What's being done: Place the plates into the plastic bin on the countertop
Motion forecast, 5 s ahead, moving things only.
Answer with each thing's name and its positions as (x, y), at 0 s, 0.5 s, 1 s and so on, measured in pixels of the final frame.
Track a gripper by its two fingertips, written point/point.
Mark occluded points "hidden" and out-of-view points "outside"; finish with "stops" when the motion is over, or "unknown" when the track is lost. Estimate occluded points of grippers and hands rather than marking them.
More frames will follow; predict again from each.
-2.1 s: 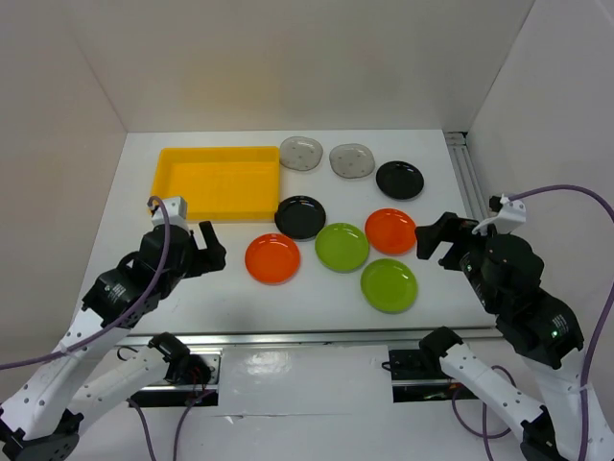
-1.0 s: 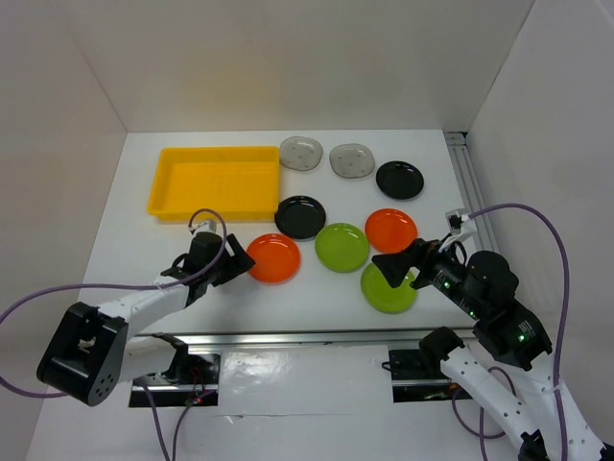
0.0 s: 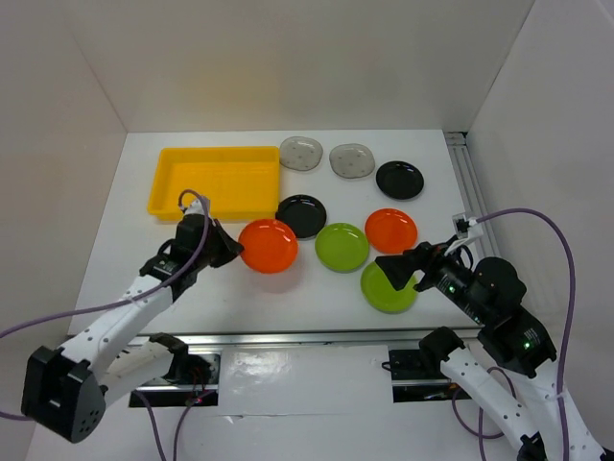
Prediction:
orange plate: (268, 246) (228, 174) (224, 181) (219, 186) stops
green plate: (342, 247) (342, 247) (342, 247) (342, 247) (342, 247) (342, 247) (342, 247) (341, 238) (324, 207) (237, 166) (217, 179)
robot's left gripper: (240, 246)/(240, 245) (204, 179)/(205, 179) (199, 182)/(203, 177) (208, 182)/(233, 164) (271, 274)/(295, 266) (311, 259)/(331, 252) (315, 255)/(325, 250) (319, 250)/(320, 249) (296, 207)/(297, 207) (198, 168)/(199, 167) (189, 188)/(198, 176)
robot's right gripper: (375, 254)/(401, 249) (367, 251)/(393, 247) (365, 258)/(389, 252) (369, 255)/(394, 249) (376, 248)/(401, 241) (372, 255)/(396, 246) (371, 258)/(395, 248) (370, 260)/(393, 250) (370, 260)/(393, 251) (359, 262)/(383, 254) (357, 261)/(381, 253)

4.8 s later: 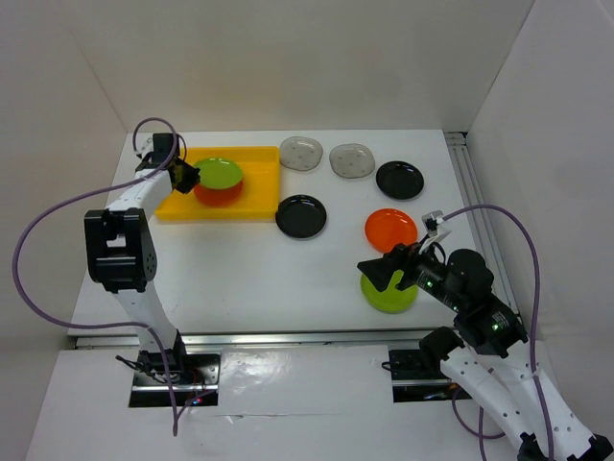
green plate: (389, 285) (389, 285) (389, 285) (389, 286) (390, 289) (359, 265) (250, 194) (213, 182) (215, 184) stops
robot's left gripper: (194, 181)/(195, 180) (189, 184)/(205, 162) (315, 258)/(342, 258) (354, 272)/(376, 274) (366, 276)/(367, 276) (330, 247)/(332, 246) (202, 179)/(203, 178) (190, 181)/(191, 179) (192, 171)/(215, 151) (278, 253)/(304, 244) (347, 246)/(370, 240)
robot's right gripper: (358, 261)/(382, 253) (357, 261)/(381, 252) (402, 221)/(433, 227) (417, 225)/(449, 234) (415, 228)/(447, 236) (417, 230)/(448, 237) (406, 233)/(436, 238) (399, 238)/(428, 242) (396, 236)/(425, 238) (392, 234)/(422, 236) (398, 234)/(428, 236)

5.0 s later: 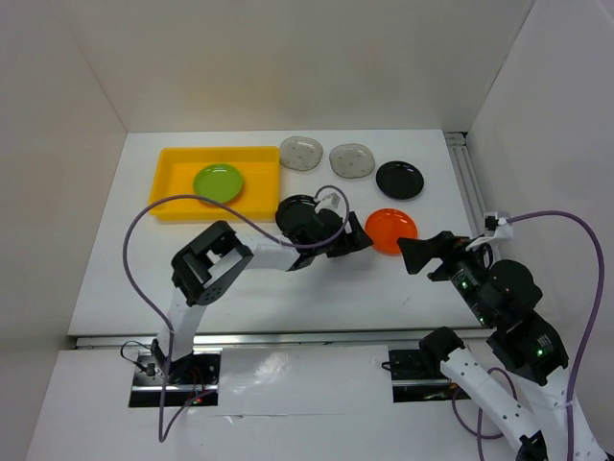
orange plate: (390, 230) (390, 230) (386, 229) (323, 177) (243, 153) (215, 176) (217, 182) stops
black plate: (300, 217) (300, 217) (300, 217) (300, 217) (300, 217) (300, 217) (300, 217) (302, 217) (321, 214) (307, 205) (294, 194)
robot's left gripper: (347, 246)/(370, 240) (361, 236)/(373, 231) (368, 227)/(368, 227) (321, 178)/(321, 177) (198, 168)/(198, 168) (183, 185)/(194, 172) (180, 190)/(202, 168) (192, 171)/(220, 153) (238, 182)/(267, 173) (276, 197)/(295, 192) (286, 194)/(289, 193)
robot's right gripper: (398, 234)/(428, 236) (408, 234)/(438, 236) (411, 238)/(440, 240) (412, 239)/(441, 241) (370, 242)/(399, 243) (345, 231)/(369, 238) (324, 213)/(341, 220) (321, 216)/(322, 216) (346, 211)/(346, 211) (334, 202)/(334, 202) (321, 194)/(338, 202)

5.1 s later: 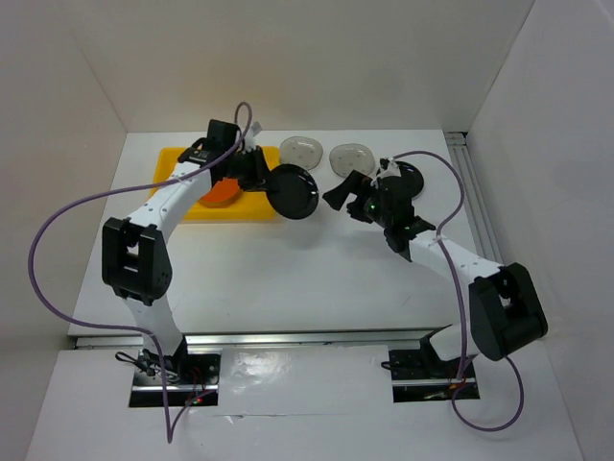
black plate: (292, 191) (201, 170) (202, 172) (211, 180) (215, 182) stops
black plate: (399, 180) (399, 180) (399, 180) (399, 180) (399, 180) (399, 180) (399, 180) (400, 188) (352, 189) (330, 196) (333, 195)
robot's left gripper: (274, 188)/(277, 187) (185, 175)/(186, 173) (188, 180)/(189, 178) (193, 186)/(204, 170) (187, 184)/(204, 161) (195, 185)/(217, 164) (194, 143)/(221, 125) (204, 150)/(231, 134) (287, 177)/(307, 171) (308, 193)/(322, 190) (301, 194)/(323, 191)
robot's right gripper: (326, 194)/(348, 203) (358, 208)/(383, 220) (358, 214)/(383, 225) (365, 213)/(389, 224) (392, 213)/(410, 233) (404, 203)/(418, 226) (409, 186)/(416, 198) (415, 197)/(415, 197) (382, 188)/(382, 188) (351, 201)/(351, 201) (369, 190)/(369, 190)

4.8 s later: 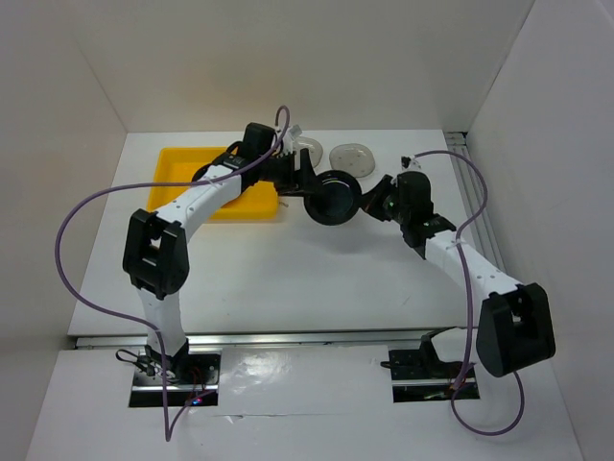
black plate: (332, 197) (334, 194) (320, 186) (239, 162) (213, 173) (215, 181) stops
clear plate: (352, 160) (352, 160) (352, 160) (352, 160) (352, 160) (352, 160) (352, 160) (352, 160) (366, 181) (332, 193) (318, 195)
robot's left gripper: (305, 194)/(323, 190) (300, 195)/(321, 191) (311, 189)/(312, 189) (211, 172)/(212, 171) (195, 179)/(199, 173) (189, 189)/(205, 165) (202, 158)/(225, 138) (207, 156)/(231, 138) (240, 157)/(263, 146) (284, 180)/(303, 174) (288, 188)/(306, 185)
robot's right gripper: (358, 199)/(358, 199) (366, 191)/(367, 191) (359, 196)/(359, 196) (352, 216)/(374, 228) (355, 226)/(378, 236) (359, 223)/(380, 237) (361, 178)/(377, 193) (369, 170)/(373, 174) (383, 189)/(383, 189) (353, 197)/(353, 197) (343, 193)/(343, 193)

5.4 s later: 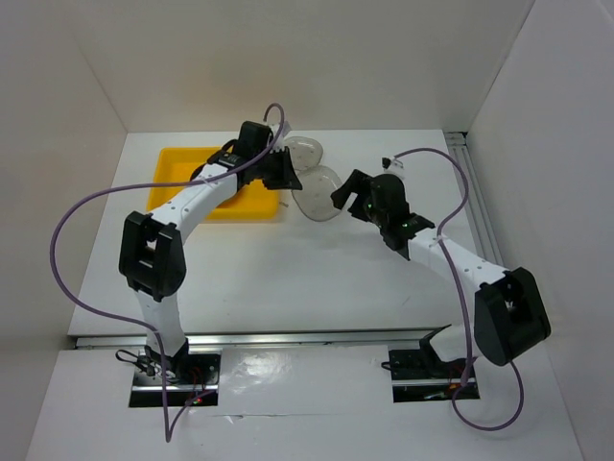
clear plate: (318, 193) (219, 167) (212, 169) (214, 179) stops
clear plate: (300, 153) (300, 153) (300, 153) (300, 153) (300, 153) (300, 153) (314, 161) (330, 175) (320, 186) (300, 184) (231, 155)
robot's left gripper: (297, 186)/(299, 186) (198, 172)/(199, 170) (189, 184)/(201, 167) (189, 190)/(207, 167) (196, 185)/(219, 165) (181, 164)/(208, 142) (188, 169)/(215, 149) (241, 167)/(268, 158) (285, 181)/(305, 182) (296, 182)/(300, 182) (196, 157)/(199, 155)
robot's right gripper: (334, 194)/(356, 204) (346, 226)/(372, 236) (343, 233)/(368, 243) (328, 212)/(351, 223) (326, 165)/(345, 178) (319, 154)/(328, 160) (322, 167)/(322, 167) (353, 180)/(353, 180) (339, 194)/(339, 194) (336, 199)/(349, 205) (345, 232)/(369, 243)

